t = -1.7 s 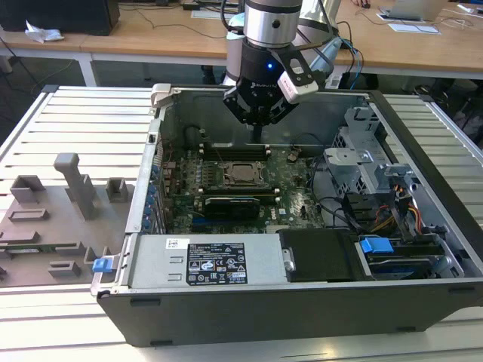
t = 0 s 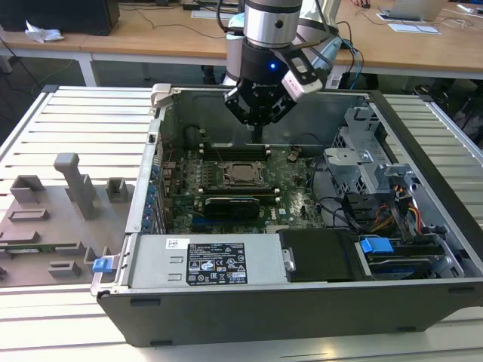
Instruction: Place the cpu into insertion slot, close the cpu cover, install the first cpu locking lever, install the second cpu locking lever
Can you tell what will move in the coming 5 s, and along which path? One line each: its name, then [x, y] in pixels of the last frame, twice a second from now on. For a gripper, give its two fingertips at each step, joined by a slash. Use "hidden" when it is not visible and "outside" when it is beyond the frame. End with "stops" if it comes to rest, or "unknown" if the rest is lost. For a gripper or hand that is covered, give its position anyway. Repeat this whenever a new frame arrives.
gripper: [256, 141]/[256, 141] [256, 141]/[256, 141] [255, 141]/[255, 141] [244, 141]/[244, 141] [231, 142]/[231, 142] [220, 142]/[219, 142] [214, 141]/[214, 141] [210, 139]/[210, 139] [208, 138]/[208, 138] stops

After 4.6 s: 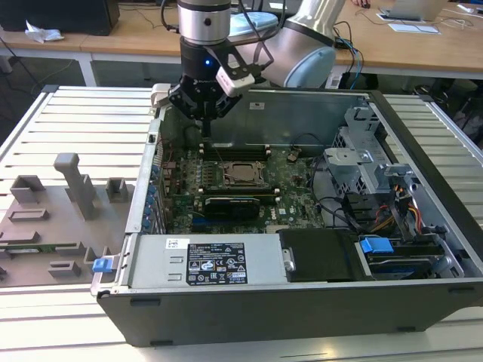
metal CPU locking lever: [217, 150] [217, 150] [217, 150] [217, 150] [219, 150] [221, 150] [223, 149] [228, 151] [236, 155] stops
gripper: [207, 136]/[206, 136] [205, 136]/[205, 136] [204, 136]/[203, 136] [204, 139]/[204, 139] [208, 140]/[207, 140] [213, 140]/[213, 140] [218, 140]/[217, 140] [222, 140]/[222, 140] [226, 141]/[226, 141] stops

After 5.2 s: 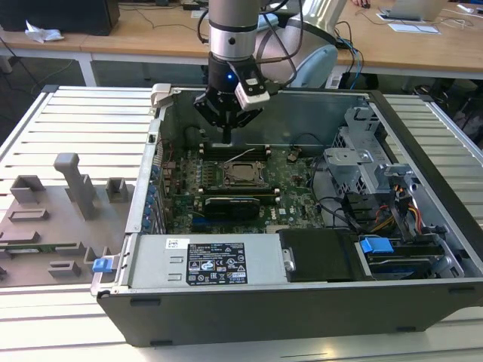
gripper: [227, 142]/[227, 142] [227, 143]/[227, 143] [227, 146]/[227, 146] [227, 147]/[226, 147] [226, 147]/[226, 147] [226, 146]/[226, 146] [226, 148]/[226, 148] [232, 148]/[232, 148] [232, 148]/[232, 148] [233, 151]/[232, 151] [234, 152]/[234, 152]

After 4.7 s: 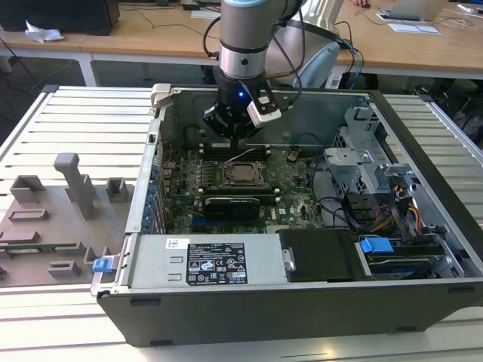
gripper: [234, 152]/[233, 152] [234, 152]/[234, 152] [234, 153]/[234, 153] [235, 154]/[234, 154] [235, 156]/[234, 156] [235, 157]/[235, 157] [239, 157]/[239, 157] [242, 159]/[242, 159] [246, 160]/[245, 160] [247, 161]/[247, 161] [249, 162]/[249, 162]

